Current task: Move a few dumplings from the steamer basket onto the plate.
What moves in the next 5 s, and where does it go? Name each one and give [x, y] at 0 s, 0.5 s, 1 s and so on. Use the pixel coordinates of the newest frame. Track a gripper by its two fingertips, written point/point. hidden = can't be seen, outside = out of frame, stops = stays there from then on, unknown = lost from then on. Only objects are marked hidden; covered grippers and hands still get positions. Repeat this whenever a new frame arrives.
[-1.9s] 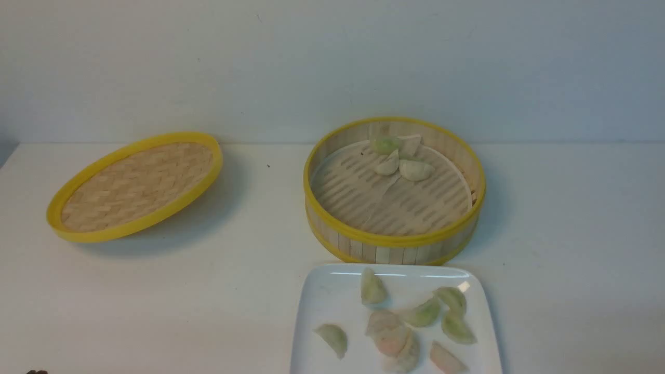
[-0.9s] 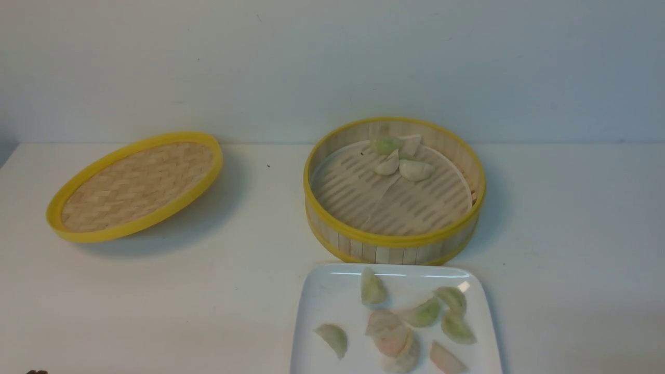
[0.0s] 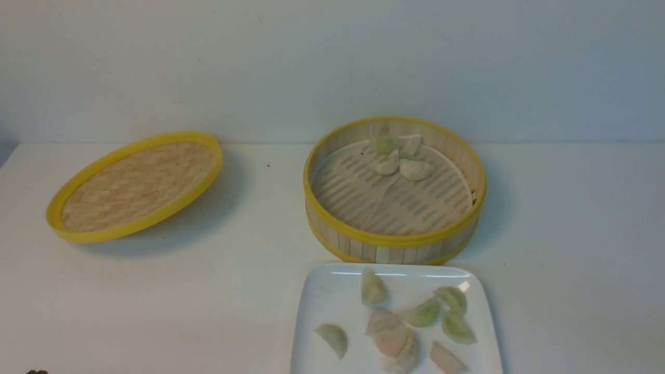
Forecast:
white dumpling: [416, 169] [416, 169] [416, 169] [416, 169] [416, 169] [421, 165] [436, 137] [489, 140] hidden hidden hidden
robot's right gripper: outside outside [502, 62]/[502, 62] [437, 101]/[454, 94] [412, 163]/[441, 152] [406, 173]/[420, 166] [419, 129]/[430, 125] [461, 180]/[475, 174] outside [394, 325]/[434, 303] [401, 122]/[438, 114]

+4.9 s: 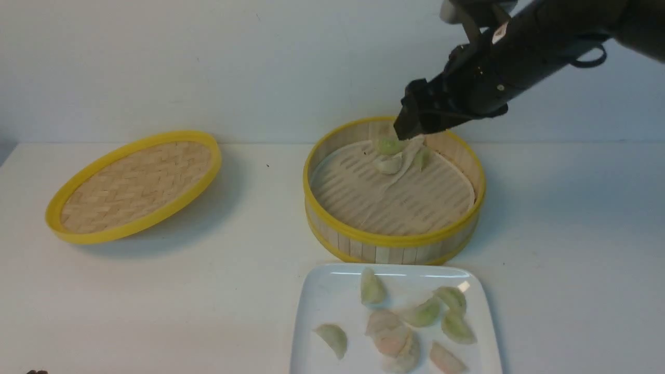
pale green dumpling: [422, 158] [422, 158] [419, 162] [431, 141] hidden hidden hidden [403, 358] stops
robot's right gripper: [403, 130]/[442, 121] [405, 144]/[438, 143] [409, 158]/[425, 157] [423, 141]/[432, 141] [441, 123]/[453, 121] outside [421, 372]/[450, 353] [417, 136]/[449, 128] [375, 144]/[400, 135] [373, 158]/[395, 147] [384, 163]/[396, 156]

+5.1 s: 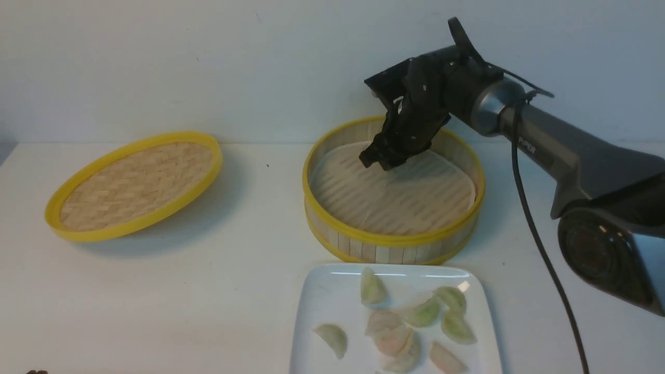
white dumpling: hidden [398, 37] [457, 135] hidden [402, 356] stops
robot's right gripper: [386, 162]/[398, 156] [382, 34]/[398, 30] [460, 193]/[477, 186] [427, 342]/[443, 335] [414, 347]/[446, 333] outside outside outside outside outside outside

